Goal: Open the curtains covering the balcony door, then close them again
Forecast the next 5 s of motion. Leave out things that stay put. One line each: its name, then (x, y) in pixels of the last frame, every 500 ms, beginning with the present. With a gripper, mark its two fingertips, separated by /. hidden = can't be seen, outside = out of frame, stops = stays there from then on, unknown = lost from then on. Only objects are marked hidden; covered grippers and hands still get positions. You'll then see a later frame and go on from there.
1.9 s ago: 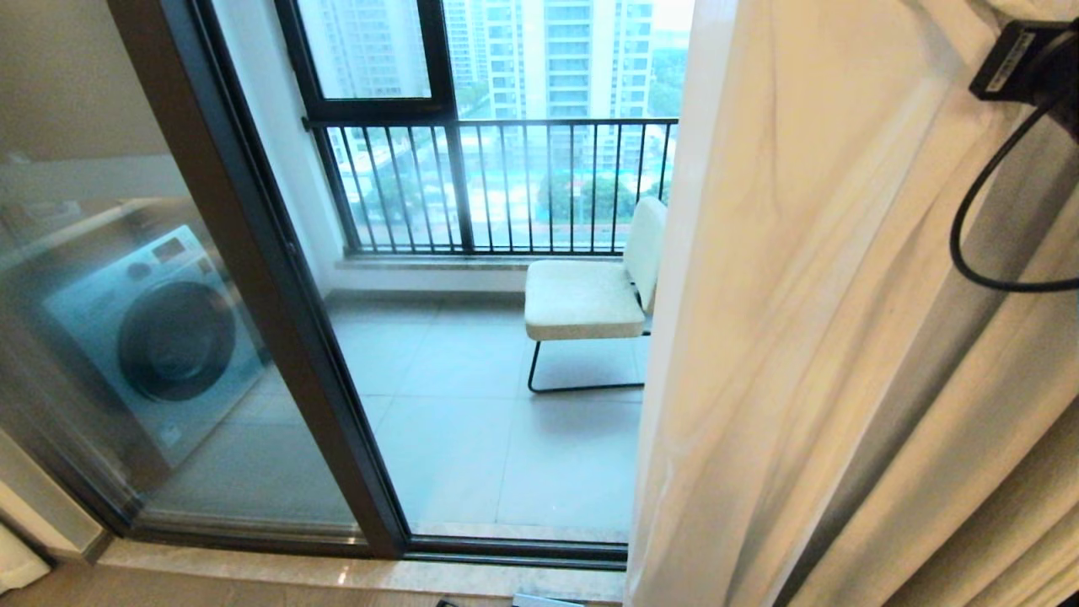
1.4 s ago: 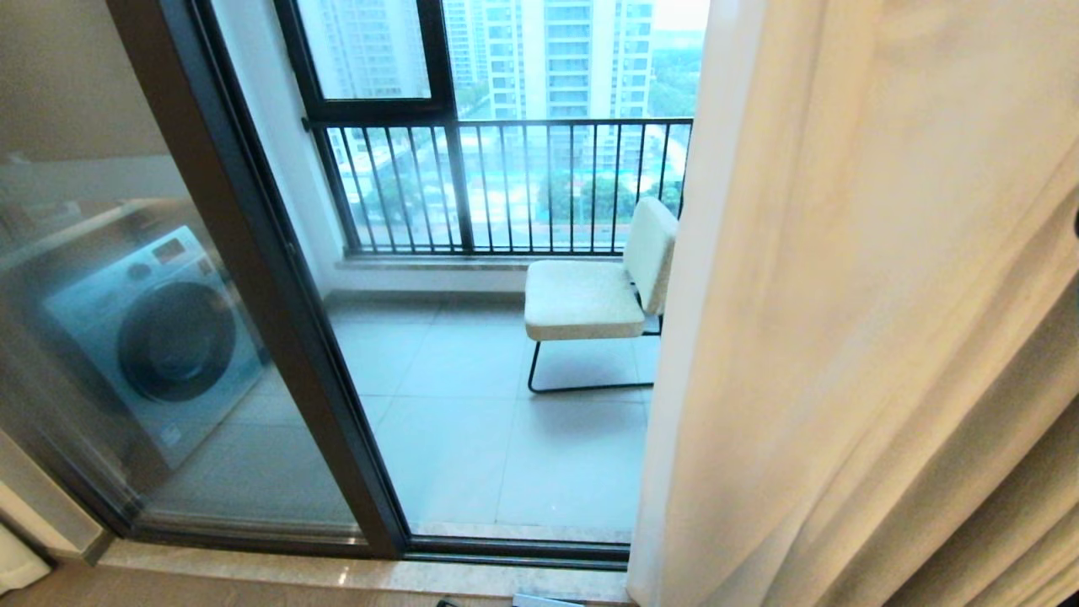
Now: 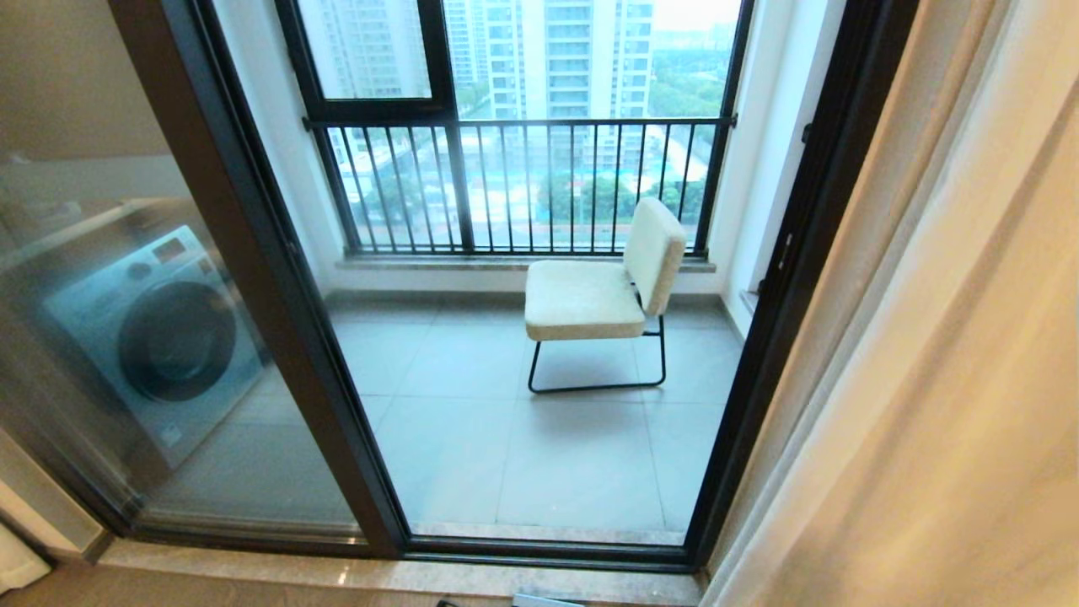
white sheer curtain: (936, 363) (946, 368) (948, 365) (938, 348) (929, 332) (921, 318) (918, 314) stops

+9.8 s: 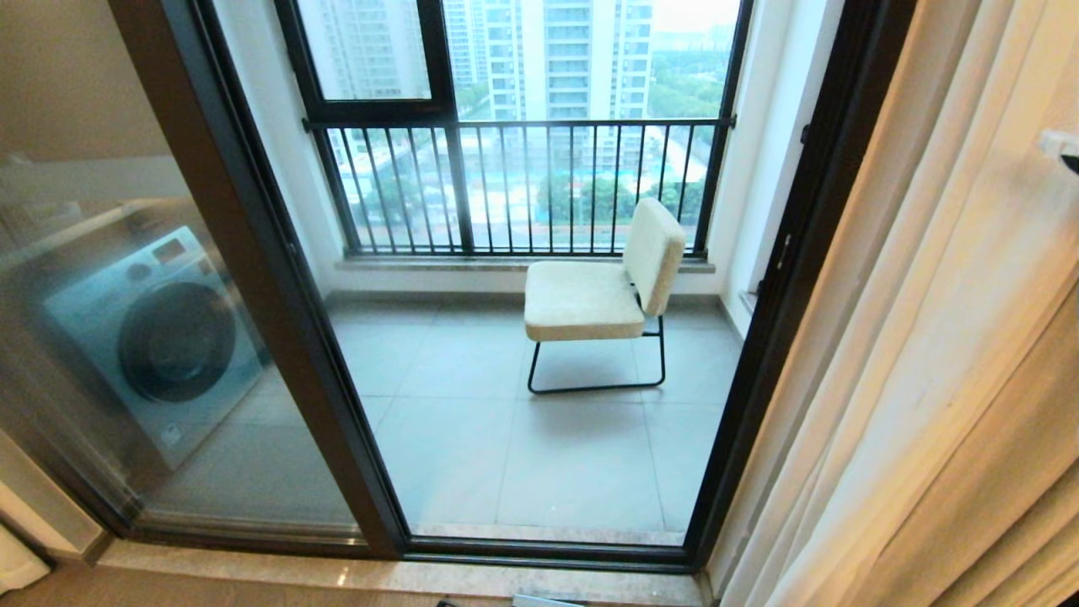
white sheer curtain: (915, 309) (912, 305) (912, 305) (919, 305) (920, 306) (922, 308) (930, 315) (942, 329) (956, 351) (956, 369) (951, 370)
robot's right gripper: (1059, 122)/outside (992, 102)/outside (995, 103)/(1052, 102) (1032, 90)/(1035, 90) (1034, 85)/(1038, 85) (1034, 97)/(1038, 96) (1043, 99)/(1047, 99) (1044, 97)/(1047, 97) (1041, 92)/(1045, 92) (1035, 81)/(1038, 81) (1020, 86)/(1024, 85)

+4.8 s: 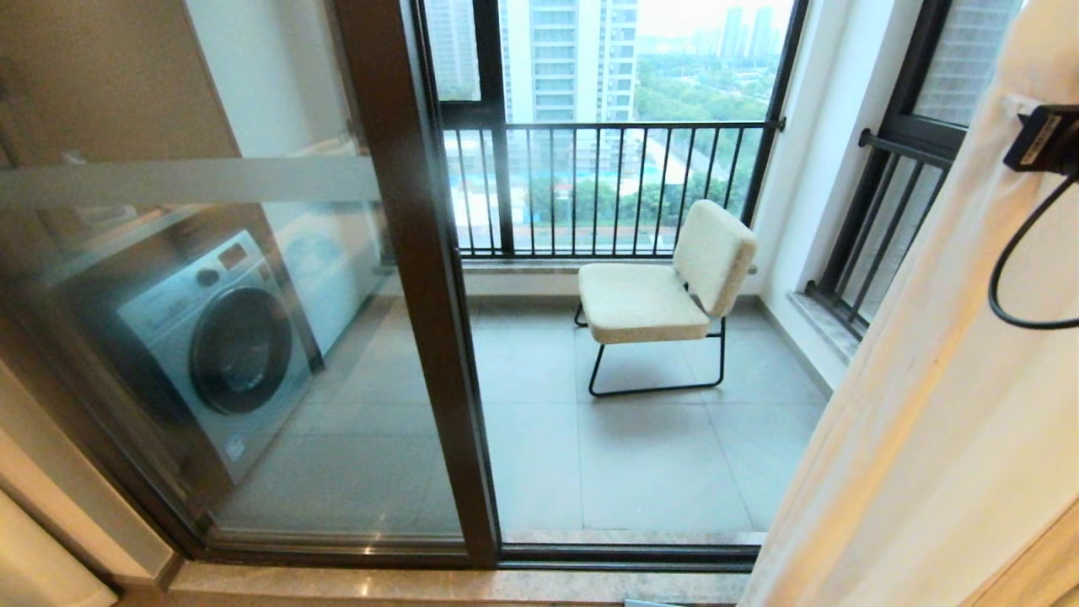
white sheer curtain: (953, 374) (949, 363) (947, 356) (946, 355) (943, 359) (933, 360) (935, 359) (939, 357) (939, 358) (931, 357) (920, 346)
robot's right gripper: (1026, 86)/(1029, 86) (1002, 82)/(1005, 82) (988, 82)/(991, 82) (987, 83)/(991, 83) (988, 84)/(991, 84) (989, 85)/(992, 85) (989, 84)/(992, 84) (992, 83)/(995, 82) (995, 81)/(998, 81) (998, 76)/(1001, 76) (953, 32)/(957, 31)

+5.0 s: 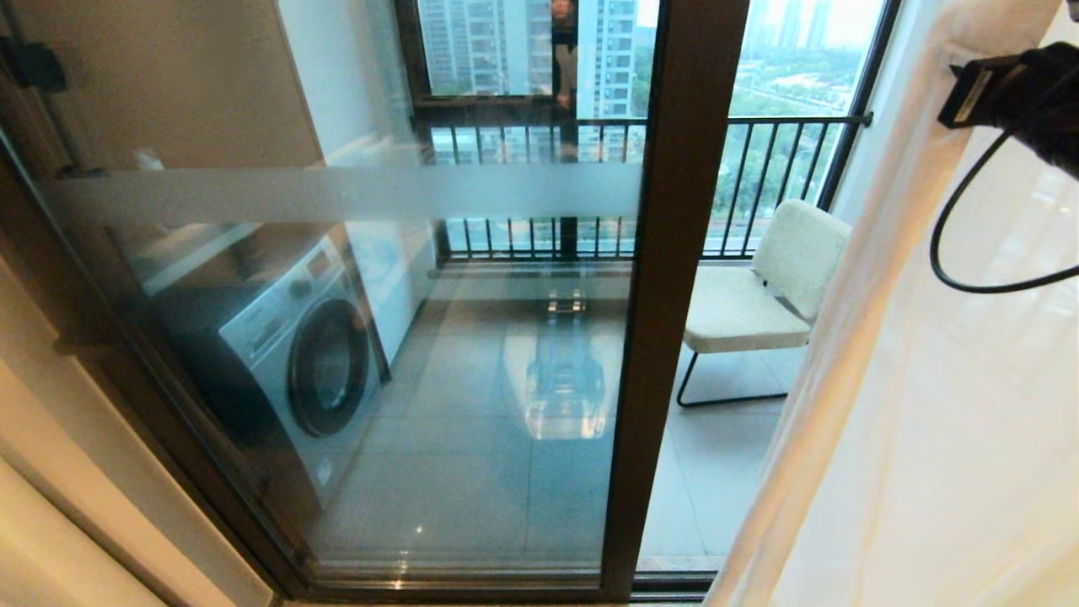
white sheer curtain: (920, 346) (894, 322) (855, 309) (818, 305) (796, 303) (794, 303) (792, 302) (800, 303) (827, 306) (855, 310) (855, 310)
robot's right gripper: (953, 32)/(957, 31) (821, 9)/(824, 8) (674, 41)/(677, 41) (580, 58)/(583, 57) (525, 79)/(529, 78) (507, 88)/(511, 88) (494, 102)/(521, 96) (489, 71)/(567, 54) (579, 95)/(684, 63) (834, 211)/(906, 177) outside

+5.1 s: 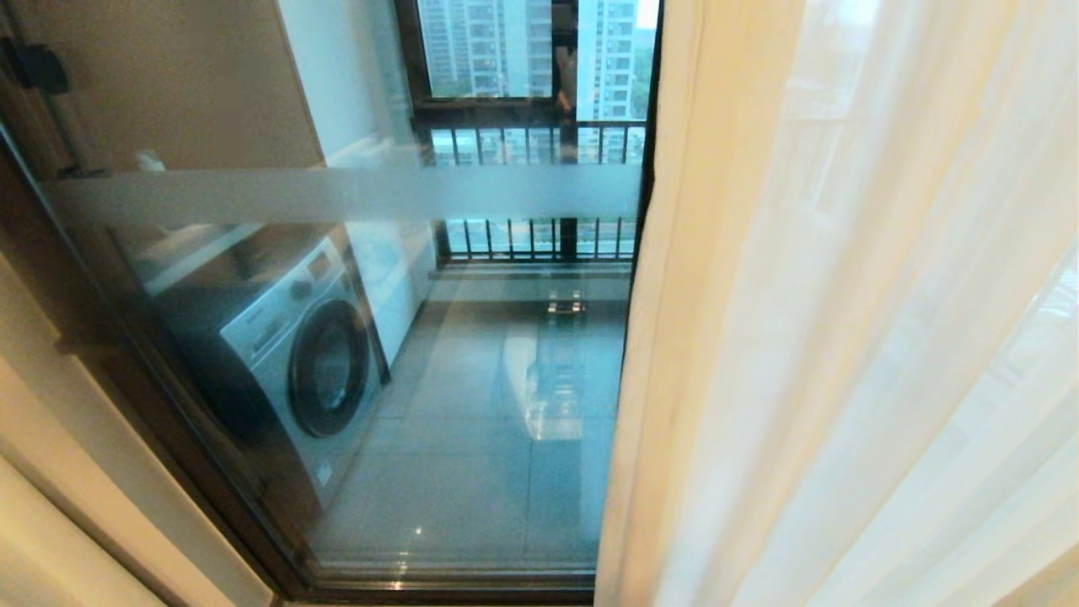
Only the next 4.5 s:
white sheer curtain: (855, 310) (841, 309) (837, 307) (839, 307) (841, 307) (840, 307) (844, 310) (888, 324) (927, 346) (953, 374)

